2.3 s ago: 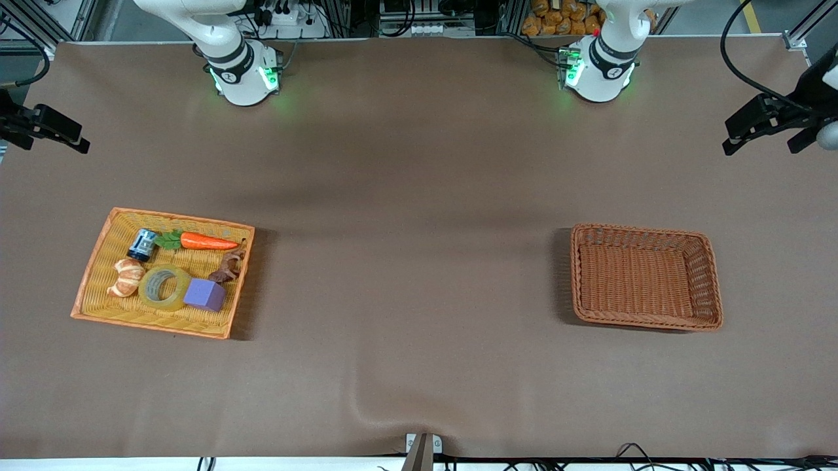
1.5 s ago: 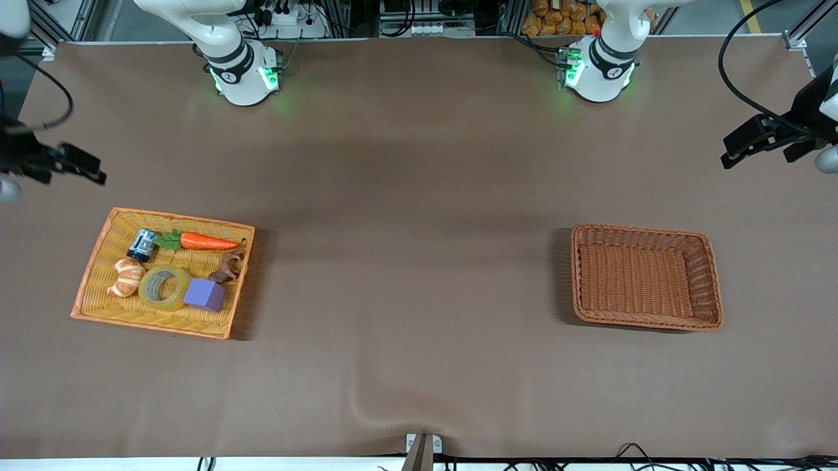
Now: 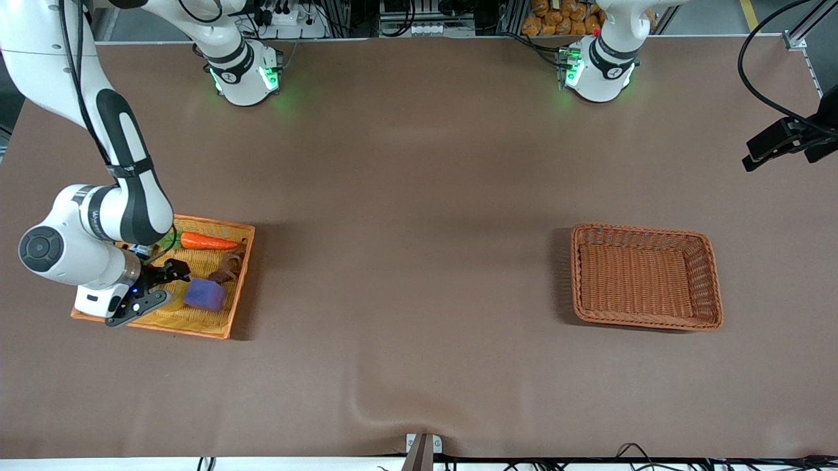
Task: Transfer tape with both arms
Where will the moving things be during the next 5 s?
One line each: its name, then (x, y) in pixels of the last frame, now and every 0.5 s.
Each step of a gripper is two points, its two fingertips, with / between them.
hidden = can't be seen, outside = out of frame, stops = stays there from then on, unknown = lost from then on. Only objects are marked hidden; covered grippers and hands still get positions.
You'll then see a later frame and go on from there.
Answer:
yellow tape roll: (165, 287) (165, 287) (160, 286) (145, 285) (185, 273) (304, 245) (421, 218) (451, 216) (457, 221) stops
robot's left gripper: (748, 167)/(804, 158) (747, 167)/(804, 158) (747, 167)/(804, 158) (747, 166)/(804, 158) (748, 166)/(805, 158) (749, 166)/(806, 158) (749, 166)/(806, 158) (745, 167)/(802, 159) (747, 170)/(804, 162) (751, 170)/(809, 162) (719, 197)/(770, 190)
robot's right gripper: (149, 296)/(184, 278) (159, 291)/(190, 271) (171, 285)/(185, 276) (170, 278)/(177, 273) (128, 254)/(137, 248) (305, 213)/(315, 209) (439, 210)/(448, 209) (462, 210)/(475, 209) (419, 223)/(458, 218) (270, 243)/(317, 233) (188, 253)/(235, 246)

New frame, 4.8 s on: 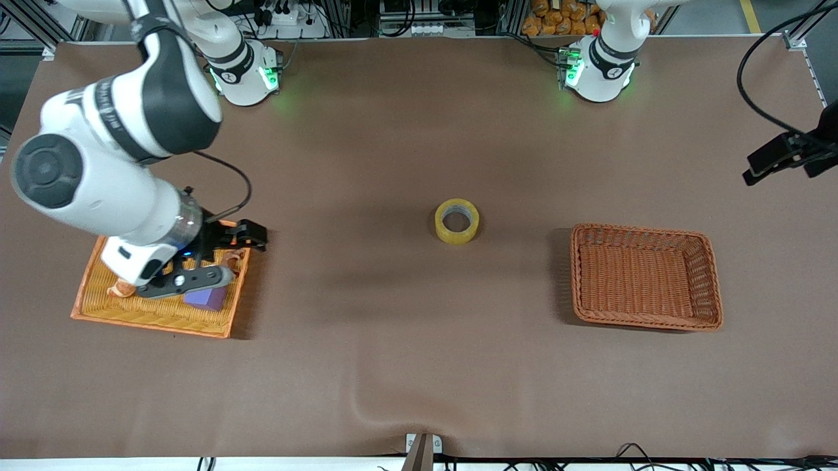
yellow tape roll: (457, 221) (457, 221) (457, 221) (457, 221) (457, 221) (454, 228) (468, 245) (519, 268) (591, 275) (643, 276) (637, 275)
robot's left gripper: (747, 181)/(803, 173) (652, 211)/(695, 204) (530, 212)/(568, 205) (482, 217)/(516, 209) (460, 220)/(493, 213) (459, 228)/(476, 223) (472, 240)/(480, 238) (533, 265)/(541, 262) (629, 281)/(638, 278) (656, 271)/(664, 268) (647, 272)/(654, 268)
robot's right gripper: (213, 256)/(260, 246) (152, 232)/(200, 227) (97, 211)/(147, 205) (89, 204)/(141, 198) (37, 170)/(89, 176) (43, 171)/(91, 178) (43, 178)/(91, 184) (45, 179)/(97, 184) (33, 179)/(89, 180) (32, 177)/(89, 178) (7, 172)/(63, 174)

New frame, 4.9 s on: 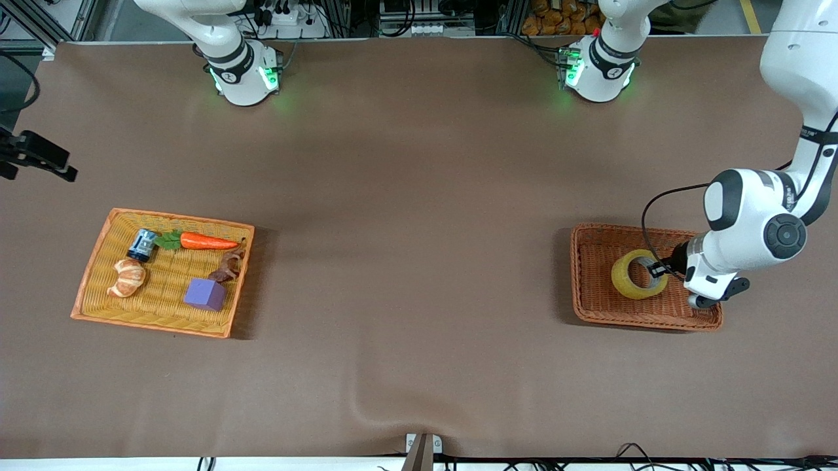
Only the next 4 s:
robot's left gripper: (651, 270)/(659, 267) (642, 280)/(662, 271) (676, 280)/(711, 266) (691, 254)/(731, 237) (729, 219)/(776, 199) (737, 205)/(784, 186) (719, 198)/(770, 183) (709, 177)/(765, 166) (728, 169)/(783, 162)

